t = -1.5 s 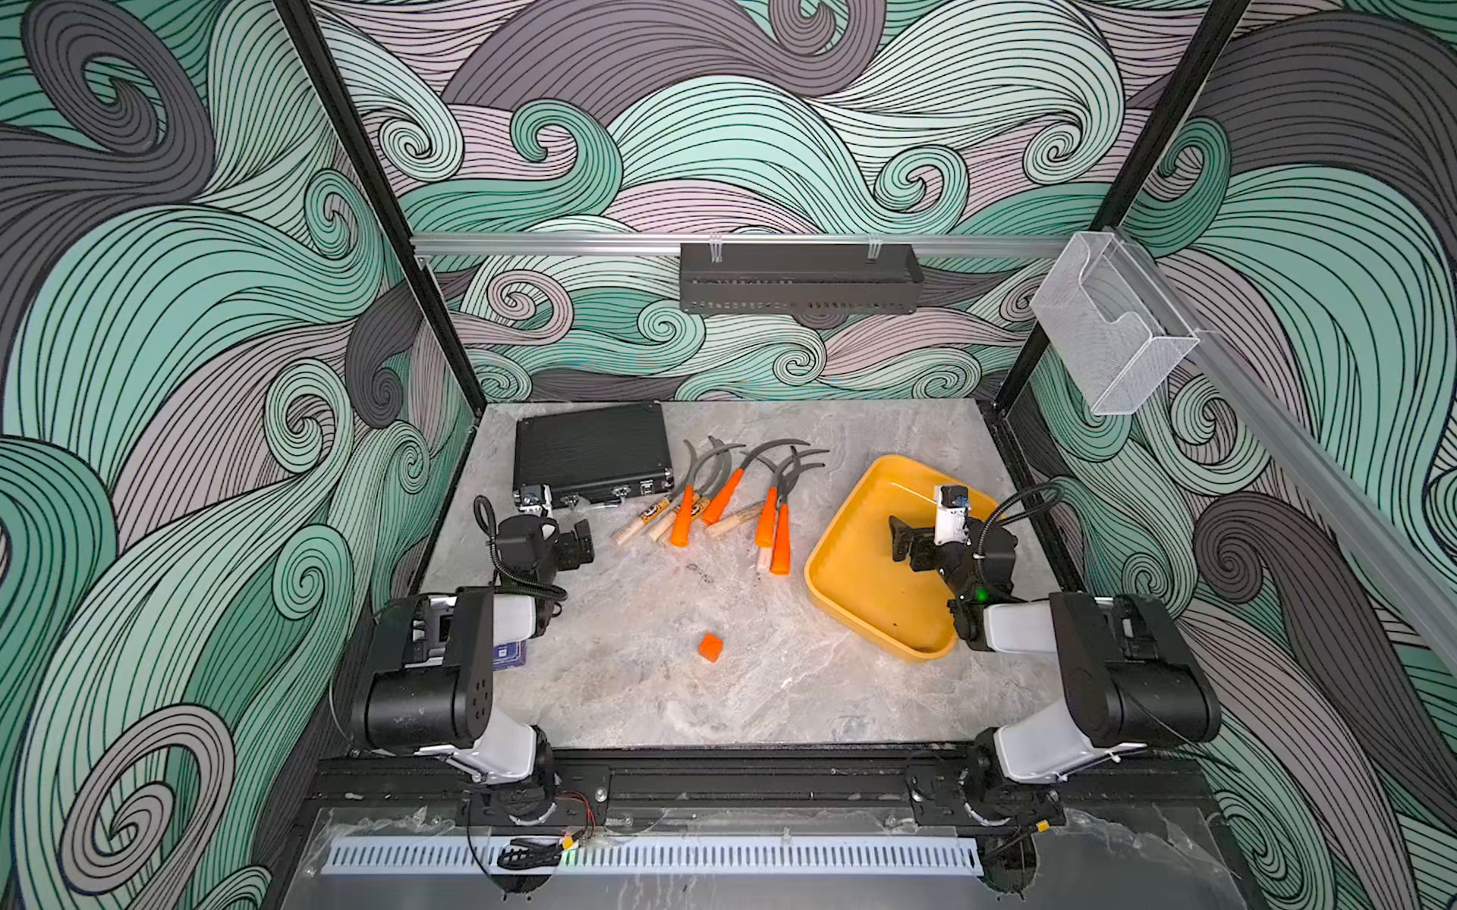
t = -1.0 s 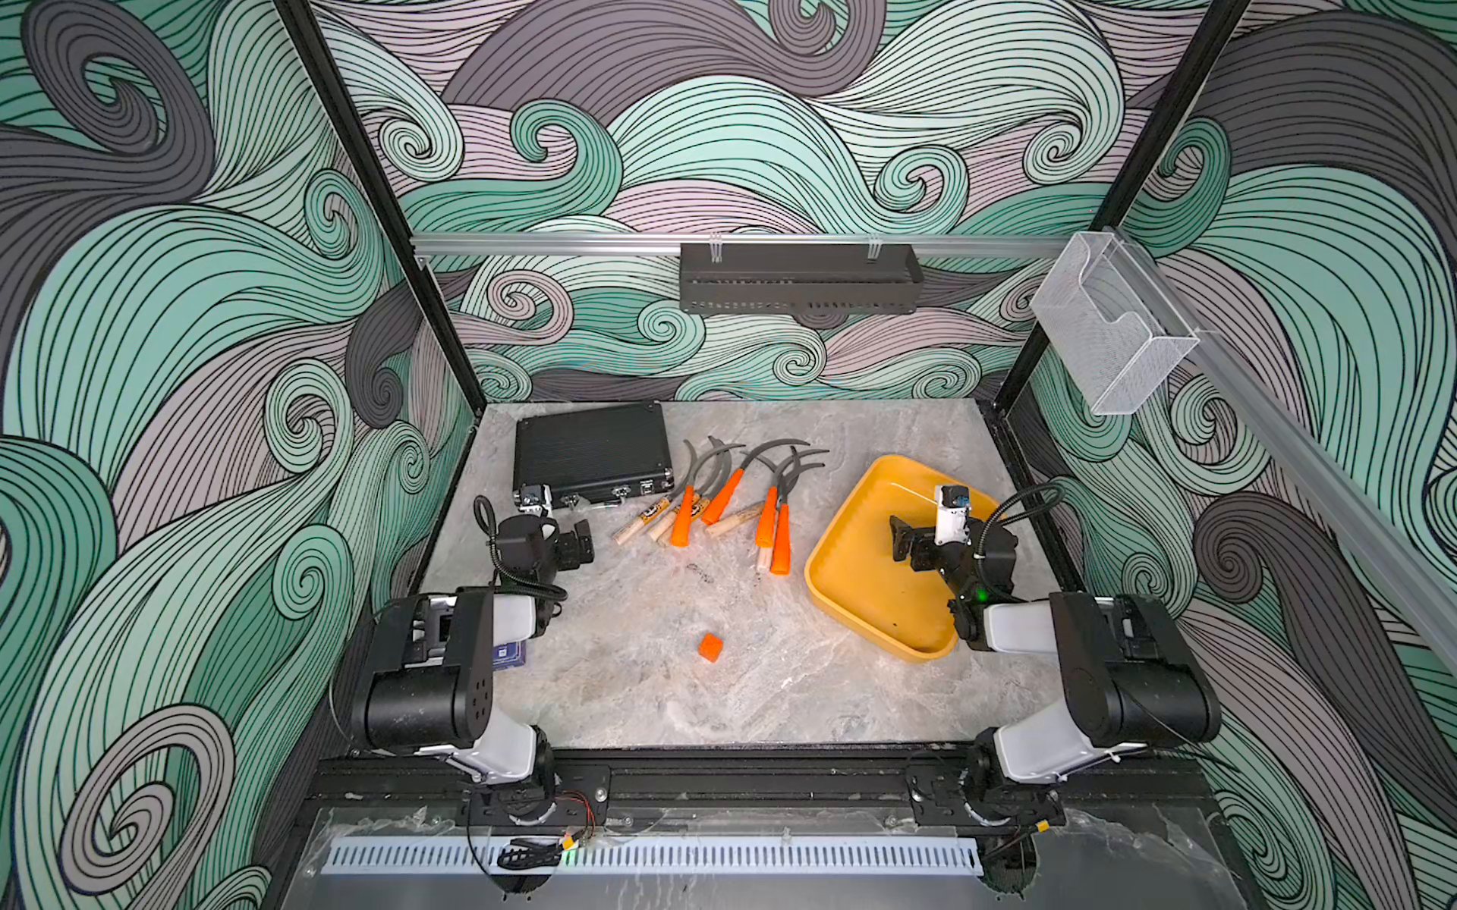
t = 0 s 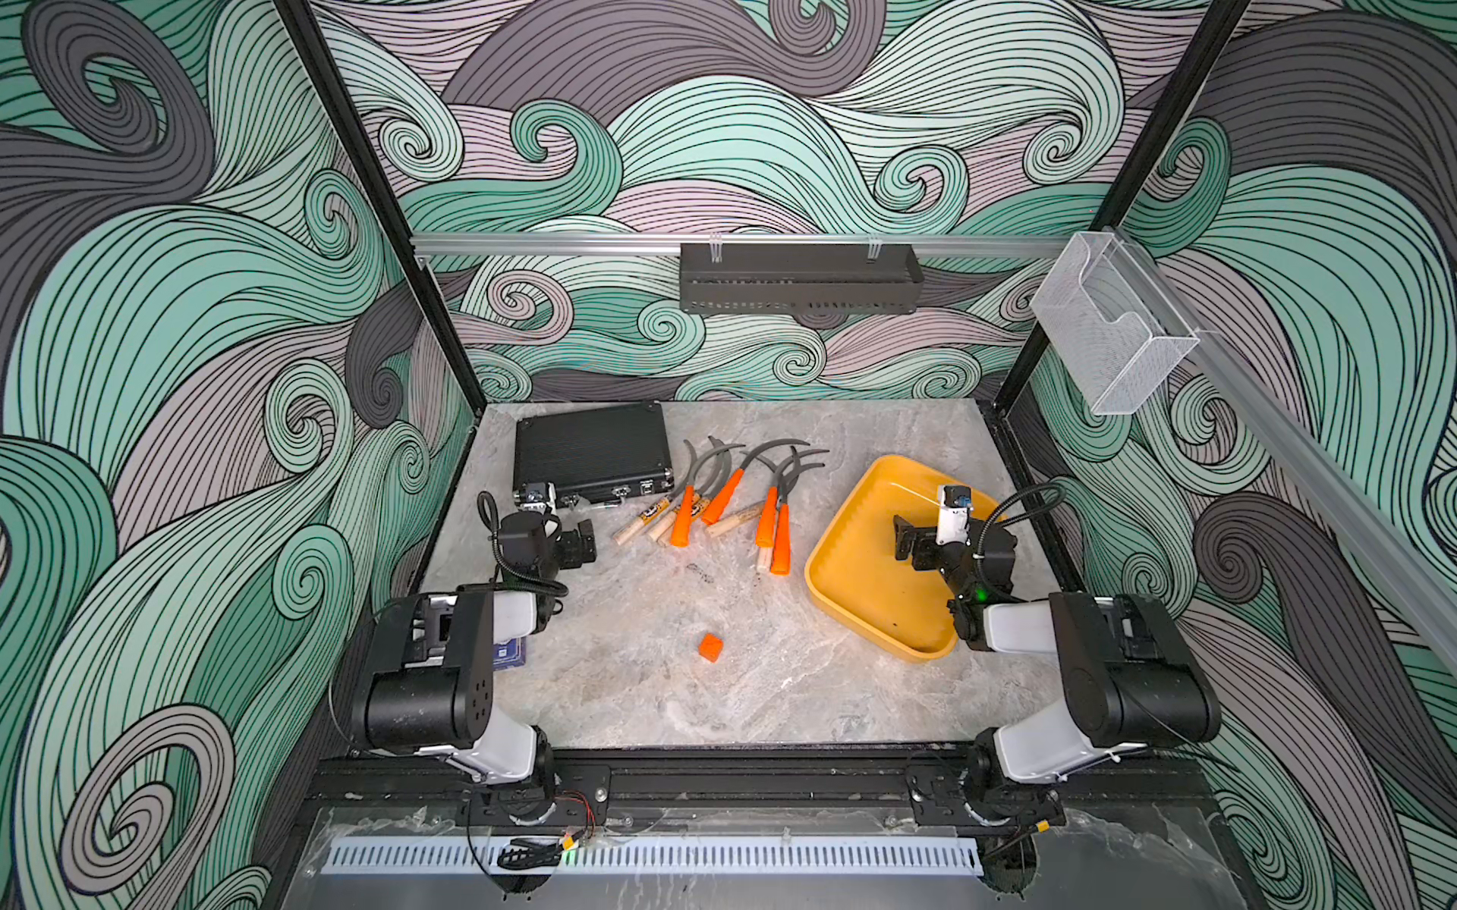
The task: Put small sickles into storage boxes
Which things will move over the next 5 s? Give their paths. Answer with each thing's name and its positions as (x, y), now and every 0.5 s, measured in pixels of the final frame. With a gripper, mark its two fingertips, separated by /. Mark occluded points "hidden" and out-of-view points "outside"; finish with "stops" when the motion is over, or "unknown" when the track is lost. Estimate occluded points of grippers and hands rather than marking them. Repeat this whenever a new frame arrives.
robot's left gripper: (536, 528)/(589, 523) (531, 497)/(588, 499) (511, 434)/(574, 440) (509, 427)/(571, 439) (512, 433)/(574, 444) (526, 432)/(585, 440) (510, 439)/(573, 448) (510, 468)/(573, 473) (517, 480)/(578, 484) (519, 488)/(580, 491) (522, 493)/(582, 497)
robot's right gripper: (895, 518)/(947, 515) (922, 479)/(978, 485) (849, 498)/(891, 517) (810, 525)/(837, 546) (784, 498)/(806, 510) (779, 481)/(810, 493) (776, 452)/(801, 465) (771, 489)/(801, 492) (771, 504)/(800, 504) (764, 521)/(794, 518) (759, 524)/(787, 519)

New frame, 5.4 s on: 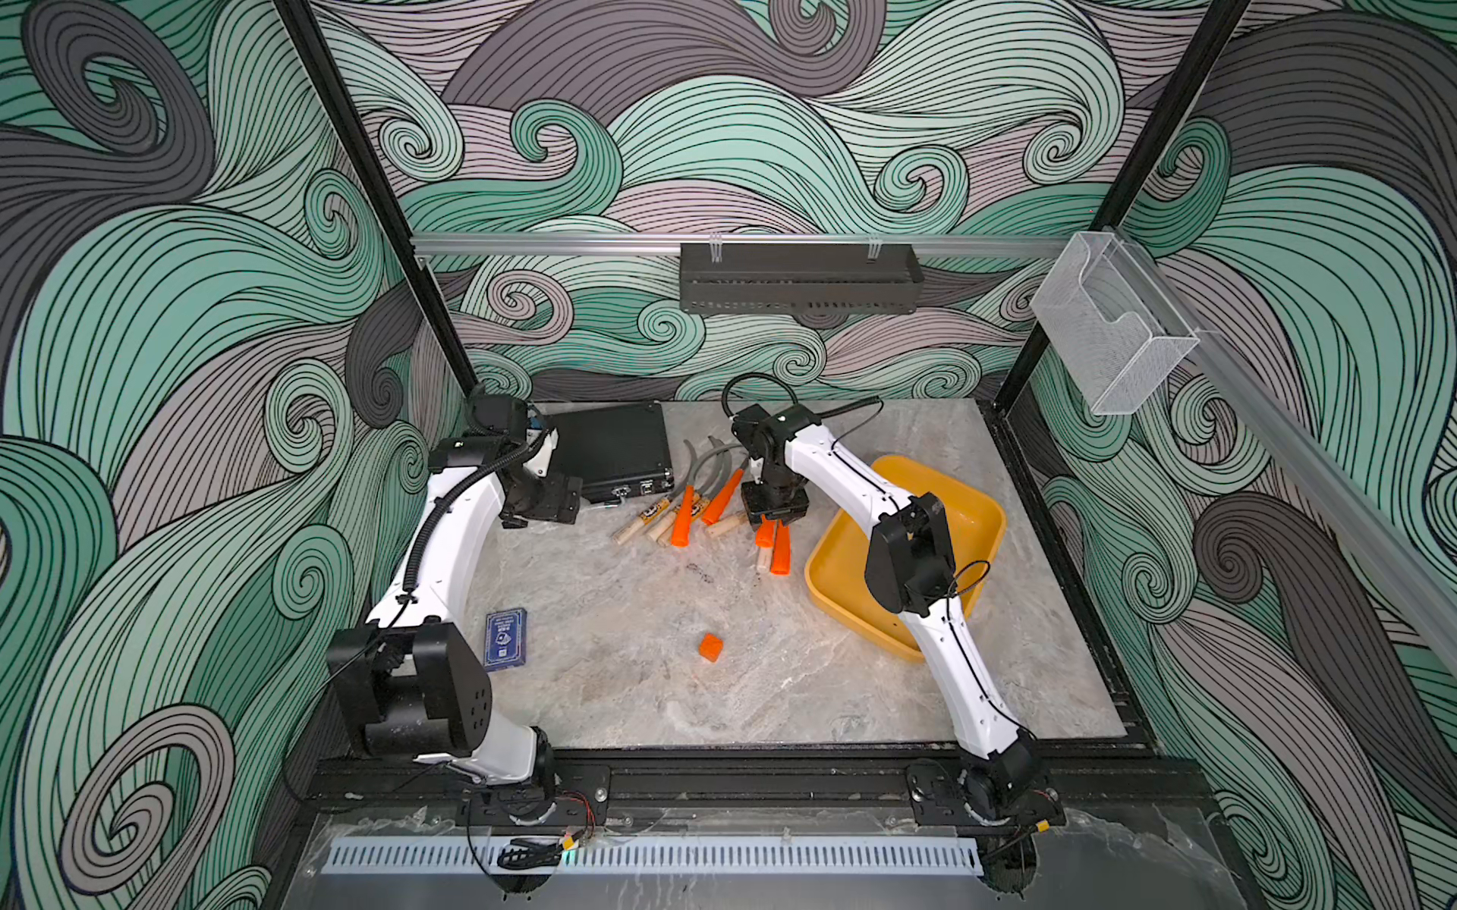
orange-handled sickle: (774, 496) (774, 496) (774, 496) (773, 496) (772, 496) (770, 490) (769, 485) (769, 480) (813, 493) (862, 511) (883, 524)
robot's left gripper: (519, 503)/(577, 508) (522, 510)/(578, 514) (524, 512)/(580, 515) (527, 513)/(582, 516) (528, 510)/(583, 512) (527, 507)/(582, 510) (525, 496)/(580, 503) (529, 478)/(584, 485) (537, 476)/(591, 479) stops
robot's right gripper: (755, 528)/(782, 523) (755, 532)/(781, 527) (759, 536)/(781, 531) (761, 539)/(778, 536) (765, 541)/(779, 539) (766, 528)/(780, 527) (755, 530)/(768, 530) (770, 537)/(784, 538) (803, 547)/(817, 548) (853, 562)/(868, 566) (865, 568)/(881, 573)

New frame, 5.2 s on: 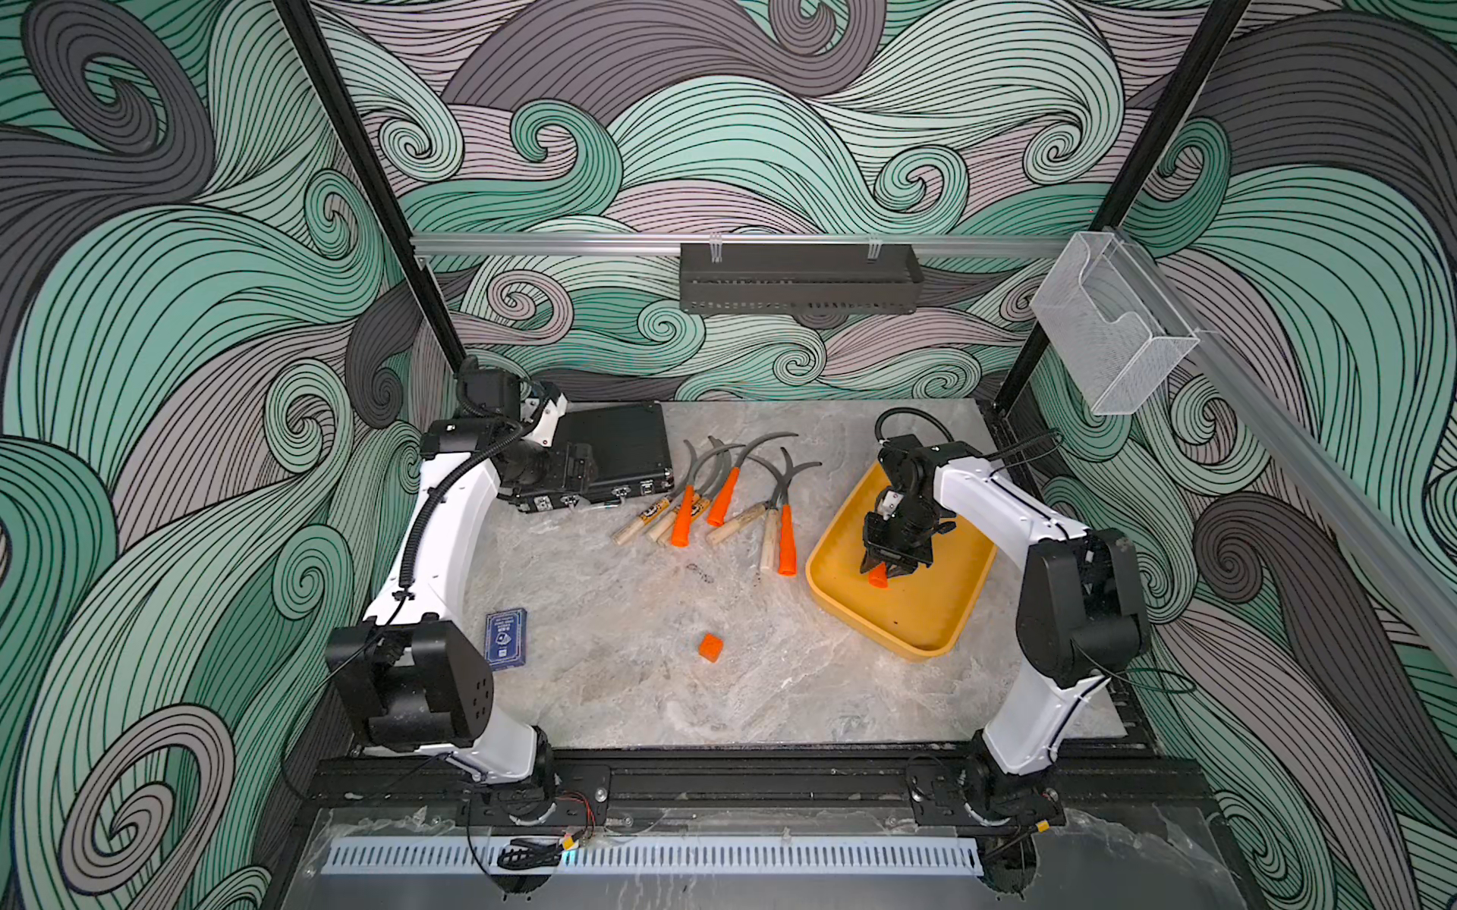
robot's right gripper: (865, 571)/(880, 576) (862, 571)/(877, 576) (848, 595)/(869, 600) (852, 584)/(877, 588) (848, 525)/(867, 528) (783, 509)/(799, 507) (763, 522)/(781, 518) (762, 528)/(781, 522) (759, 541)/(779, 535) stops

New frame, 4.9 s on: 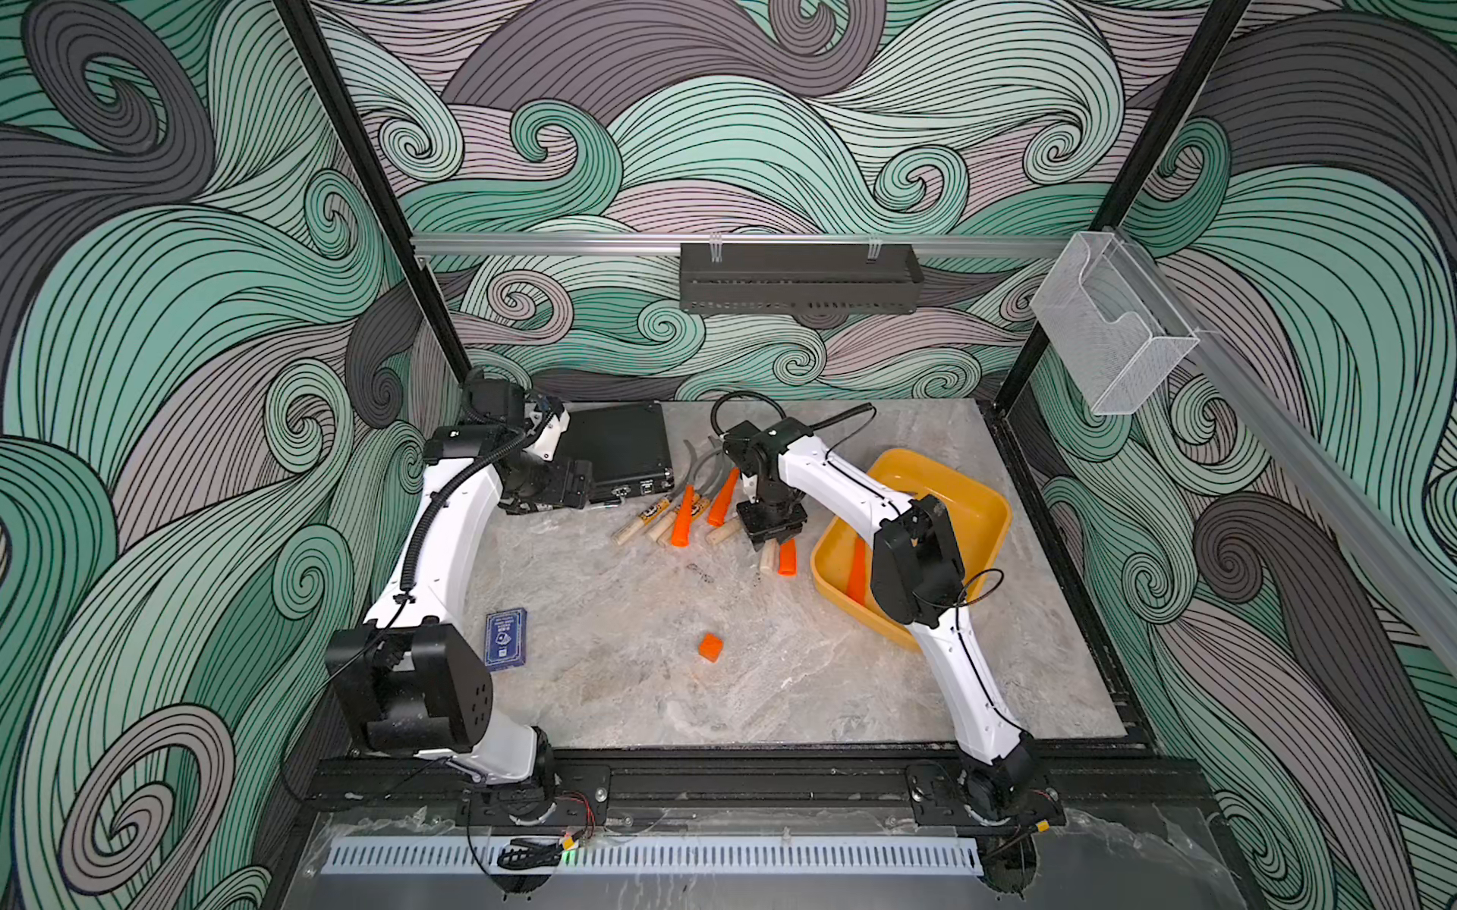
wooden-handled sickle: (774, 519) (774, 519) (774, 519) (773, 519) (770, 519) (769, 516) (765, 505) (760, 498) (759, 494) (757, 489) (775, 487)

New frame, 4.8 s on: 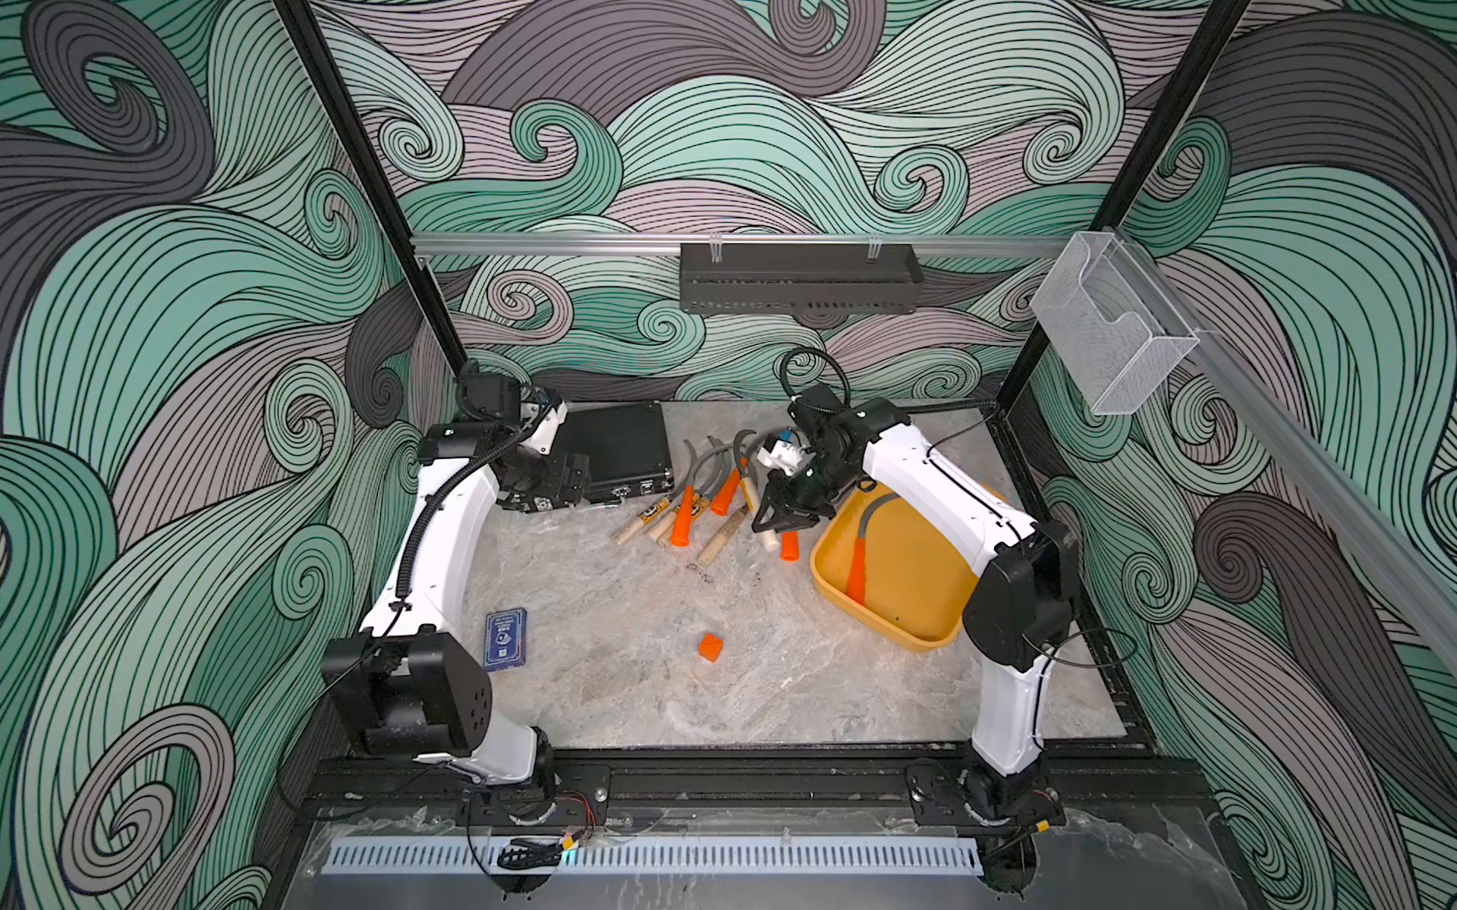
wooden-handled sickle: (756, 487) (803, 488) (849, 489) (860, 501) (870, 514) (879, 524) (877, 527) (877, 531) (875, 538) stops
robot's left gripper: (533, 474)/(589, 483) (533, 463)/(589, 470) (544, 455)/(600, 457) (554, 447)/(608, 450) (550, 438)/(605, 443) (547, 441)/(603, 447) stops
robot's right gripper: (757, 529)/(767, 531) (802, 523)/(812, 526) (840, 531)/(850, 535) (863, 542)/(874, 547) (866, 545)/(877, 551) (867, 559)/(877, 565) (863, 558)/(873, 563) (859, 564)/(869, 569) (857, 570)/(868, 575) (853, 575)/(868, 581) (856, 560)/(873, 566)

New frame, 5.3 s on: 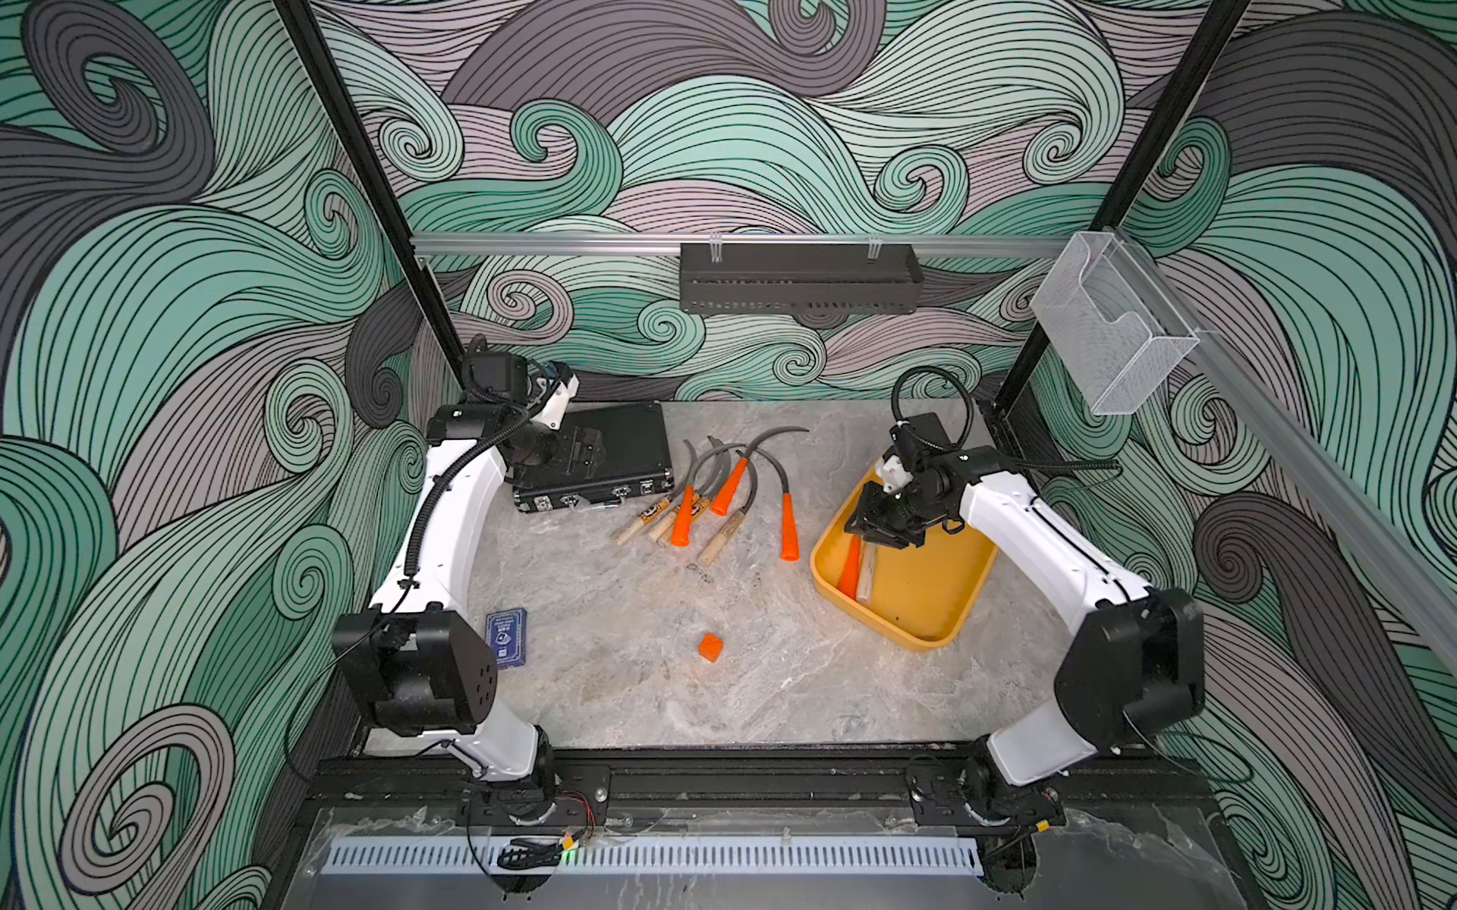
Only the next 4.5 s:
robot's left gripper: (548, 445)/(603, 455) (547, 445)/(602, 456) (544, 445)/(600, 456) (544, 445)/(600, 456) (515, 411)/(576, 427) (489, 435)/(555, 454) (517, 457)/(579, 470) (531, 468)/(589, 480) stops
robot's right gripper: (844, 529)/(861, 536) (773, 501)/(814, 522) (737, 513)/(771, 523) (742, 523)/(758, 523) (775, 511)/(794, 511) (789, 521)/(808, 521) (789, 516)/(810, 513) (782, 517)/(806, 514) (776, 515)/(803, 511) (760, 515)/(786, 511)

